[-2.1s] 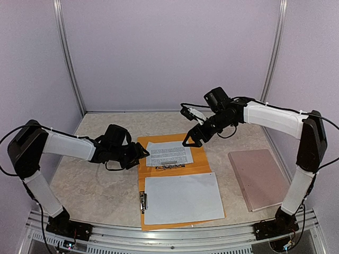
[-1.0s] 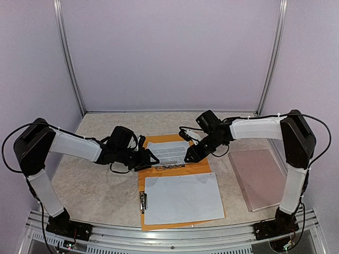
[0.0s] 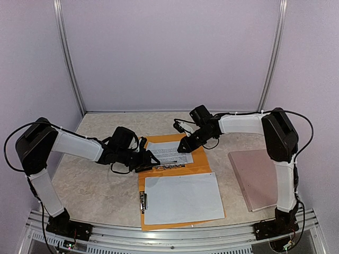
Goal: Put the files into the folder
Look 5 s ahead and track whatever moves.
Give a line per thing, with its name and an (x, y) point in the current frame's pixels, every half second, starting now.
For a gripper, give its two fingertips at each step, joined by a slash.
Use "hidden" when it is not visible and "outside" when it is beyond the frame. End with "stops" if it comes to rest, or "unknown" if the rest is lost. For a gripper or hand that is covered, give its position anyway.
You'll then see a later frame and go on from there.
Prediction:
robot's left gripper: (152, 167)/(160, 163) (151, 170)/(159, 166) (154, 167)/(162, 163) (156, 168)/(163, 164) (159, 166)/(165, 162) (165, 160)/(171, 156) (171, 161)/(177, 158) (164, 157)/(171, 154) (162, 155)/(168, 151) (156, 154)/(162, 150) (155, 154)/(161, 149)
robot's right gripper: (179, 151)/(181, 150) (179, 157)/(181, 156) (179, 157)/(181, 156) (179, 157)/(181, 156) (179, 157)/(181, 156) (180, 157)/(181, 156) (179, 157)/(181, 156) (178, 157)/(181, 156) (177, 145)/(182, 142) (175, 155)/(181, 152) (174, 161)/(179, 158)

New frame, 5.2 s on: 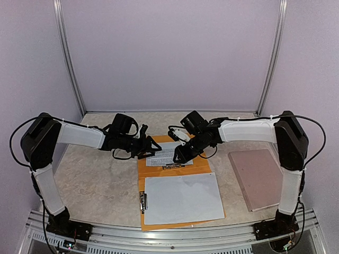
printed paper sheet: (169, 155) (163, 158) (157, 161) stops
blank white paper sheet: (183, 198) (191, 196) (199, 193) stops
robot's left gripper: (155, 153)/(161, 149) (154, 153)/(161, 148) (157, 157)/(163, 154) (162, 169)/(168, 173) (167, 164)/(173, 171) (167, 169)/(172, 175) stops

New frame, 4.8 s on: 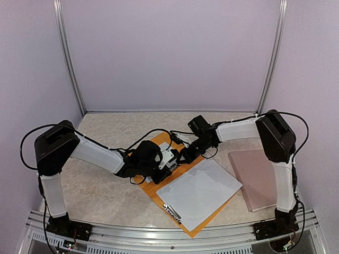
orange folder: (180, 182) (180, 182) (181, 183) (181, 183) (181, 183) (181, 183) (181, 183) (181, 183) (181, 183) (181, 182) (178, 174)
printed paper sheet: (157, 161) (158, 161) (159, 161) (159, 161) (159, 161) (159, 161) (159, 161) (159, 161) (159, 161) (159, 160) (164, 147)
robot's left gripper: (168, 171)/(171, 174) (168, 170)/(171, 174) (167, 170)/(170, 173) (167, 169)/(170, 173) (167, 169)/(170, 173) (156, 156)/(169, 166) (124, 152)/(141, 148) (121, 174)/(134, 163) (135, 176)/(143, 164) (144, 179)/(148, 170) (148, 162)/(154, 156)
robot's right gripper: (178, 162)/(178, 162) (179, 164)/(179, 164) (180, 163)/(180, 163) (180, 163)/(180, 163) (179, 164)/(184, 161) (189, 154)/(199, 148) (202, 167)/(215, 162) (202, 168)/(215, 164) (201, 168)/(212, 163) stops

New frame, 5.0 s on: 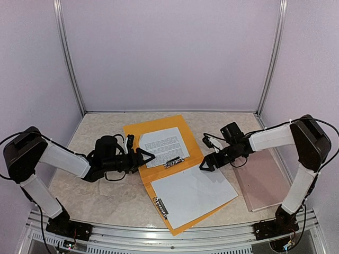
orange folder: (177, 174) (178, 171) (183, 172) (190, 176) (199, 186) (201, 194) (204, 199) (206, 202) (205, 202) (201, 201) (190, 193)
printed paper sheet: (164, 147) (165, 145) (170, 149) (178, 157) (189, 176) (200, 191) (205, 199) hidden hidden hidden hidden
blank white paper sheet: (193, 194) (193, 194) (196, 196) (201, 199) (205, 200) (205, 201) (205, 201) hidden hidden hidden hidden
robot's left gripper: (148, 162)/(154, 156) (150, 160)/(156, 157) (150, 157)/(157, 157) (156, 162)/(163, 168) (167, 167)/(175, 178) (185, 188)/(191, 206) (188, 196)/(194, 218) (186, 198)/(191, 223) (167, 196)/(178, 215) (153, 196)/(166, 214) (151, 191)/(169, 204)
robot's right gripper: (201, 168)/(211, 163) (200, 168)/(211, 163) (200, 167)/(210, 163) (201, 168)/(213, 164) (207, 161)/(220, 158) (227, 147)/(245, 143) (240, 139)/(258, 135) (227, 151)/(243, 146) (212, 173)/(225, 168) (199, 172)/(210, 167) (172, 159)/(181, 155)

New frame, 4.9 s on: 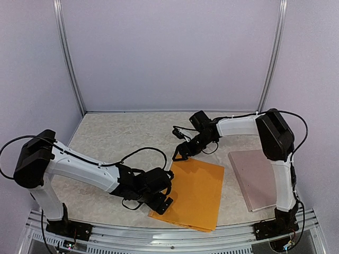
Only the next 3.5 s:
orange folder: (190, 193) (190, 193) (190, 193) (190, 193) (183, 191) (182, 189) (180, 187) (179, 186)
robot's left gripper: (151, 191)/(169, 205) (154, 179)/(175, 186) (153, 174)/(173, 180) (156, 171)/(174, 171) (155, 176)/(173, 173) (146, 172)/(165, 167) (127, 144)/(147, 143) (103, 128)/(124, 129)
robot's right gripper: (173, 160)/(183, 156) (174, 141)/(187, 134) (208, 157)/(225, 151) (212, 184)/(229, 181) (198, 173)/(213, 173) (191, 165)/(208, 162) (212, 132)/(233, 126) (224, 129)/(245, 122)

